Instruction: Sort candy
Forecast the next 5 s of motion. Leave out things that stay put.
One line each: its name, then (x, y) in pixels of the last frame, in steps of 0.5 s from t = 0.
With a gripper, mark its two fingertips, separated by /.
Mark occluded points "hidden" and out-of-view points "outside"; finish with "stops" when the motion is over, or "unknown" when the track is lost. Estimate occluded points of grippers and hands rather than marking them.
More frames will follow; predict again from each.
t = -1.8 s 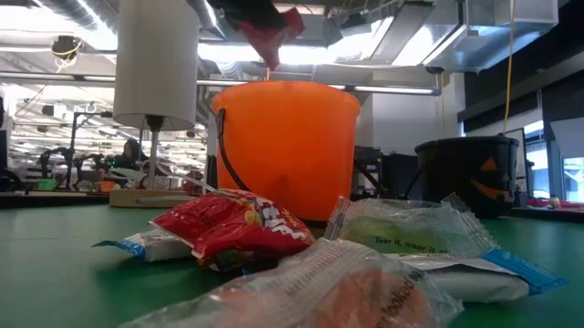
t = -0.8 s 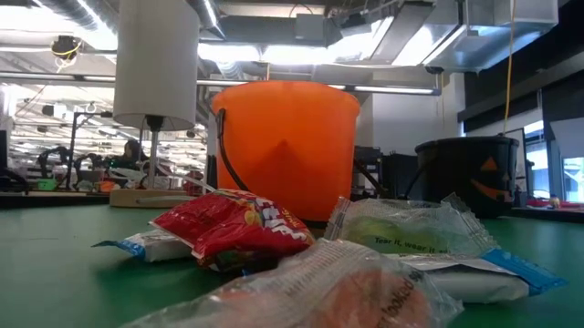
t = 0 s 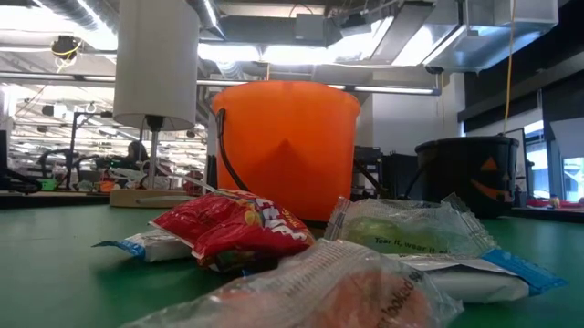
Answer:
red candy packet: hidden hidden hidden hidden hidden (202, 11) (283, 40) hidden hidden hidden hidden
robot's left gripper: outside outside outside outside outside outside (285, 47)/(285, 46) (277, 62)/(274, 48) (180, 41)/(161, 15) outside outside

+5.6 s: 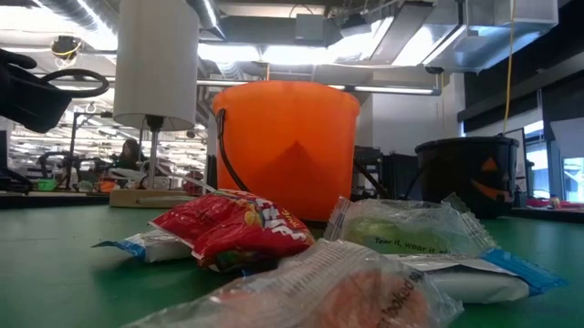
white and blue candy bar: hidden hidden (3, 220) (3, 220) (0, 219) (10, 219) (19, 219) (29, 219) (29, 219) (20, 219) (22, 217)
robot's left gripper: outside outside (51, 82)/(51, 81) (0, 189)/outside outside (3, 230)/(1, 230) (51, 175)/(51, 175) (81, 104)/(81, 104) (66, 189)/(65, 186) (62, 228)/(64, 224) (67, 224)/(67, 224)

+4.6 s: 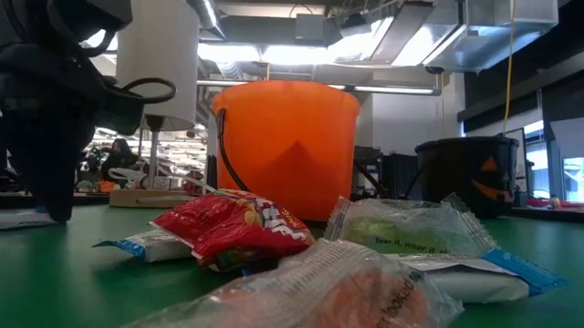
white and blue candy bar: (18, 220) (23, 217) (91, 217) (91, 218) (91, 220) (84, 220) (69, 220) (60, 218) stops
robot's left gripper: (64, 228)/(65, 225) (74, 211)/(74, 211) (119, 91)/(119, 91) (95, 137)/(92, 133) (117, 211)/(120, 207) (88, 243)/(89, 250) (76, 226)/(73, 229) (81, 181)/(80, 181) (59, 163)/(55, 164) (28, 194)/outside (34, 232)/outside

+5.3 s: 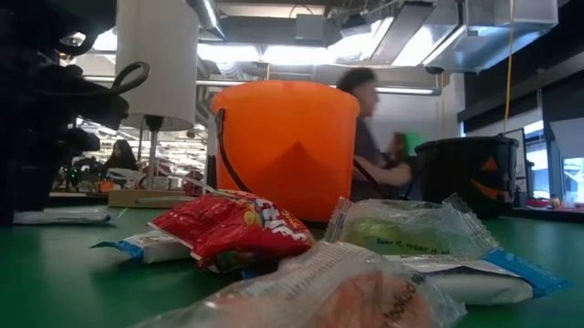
white and blue candy bar: (60, 216) (99, 209) (128, 118) hidden hidden hidden hidden hidden hidden (16, 50) hidden
robot's left gripper: (29, 238)/(1, 244) (53, 208)/(53, 208) (90, 116)/(90, 116) (117, 17)/(117, 17) (28, 61)/(23, 57) outside outside outside outside outside outside

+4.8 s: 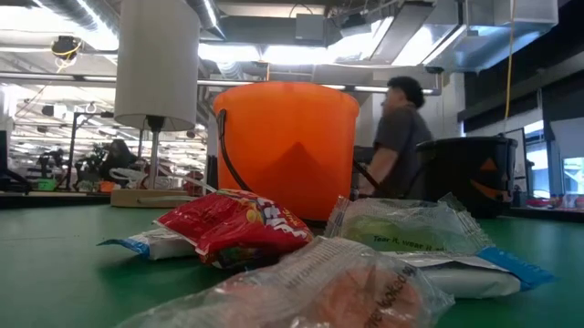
orange pumpkin bucket: (286, 152) (286, 152) (286, 152) (286, 152) (286, 152) (286, 152) (286, 152) (286, 152) (285, 152) (276, 146) (247, 124)
robot's left gripper: outside outside outside outside outside outside (241, 5)/outside (247, 62)/(244, 58) (232, 104)/(232, 92) (234, 134)/(238, 120) (245, 116)/(245, 116)
robot's right gripper: outside outside outside outside outside outside (306, 58)/(306, 59) (288, 92)/(285, 98) (301, 95)/(299, 96) (307, 80)/(306, 81) (303, 76)/(303, 77)

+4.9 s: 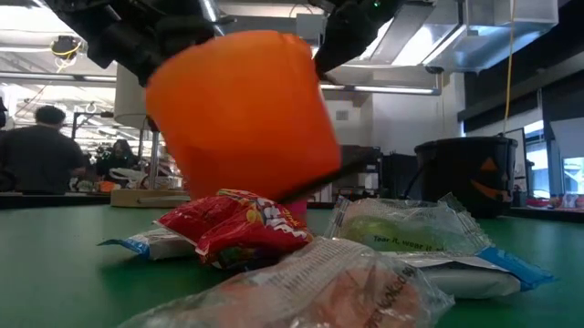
orange pumpkin bucket: (246, 123) (251, 129) (254, 138) (257, 123) (255, 90) (254, 68) (255, 67) (258, 67) (261, 72) (258, 97) (255, 139)
robot's left gripper: (240, 124)/(240, 124) (248, 108)/(249, 108) (239, 100)/(239, 100) (239, 73)/(239, 73) (241, 32)/(241, 32) (239, 7)/(239, 7) (239, 12)/(239, 12) (240, 9)/(240, 9) outside (243, 29)/(243, 29) (244, 78)/(244, 78)
robot's right gripper: (304, 77)/(304, 78) (302, 75)/(302, 76) (282, 39)/(281, 44) (281, 35)/(284, 40) (285, 41)/(290, 43) outside/(290, 1) outside (245, 30)/(252, 30) (266, 71)/(275, 69) (271, 90)/(280, 89) (262, 150)/(271, 146)

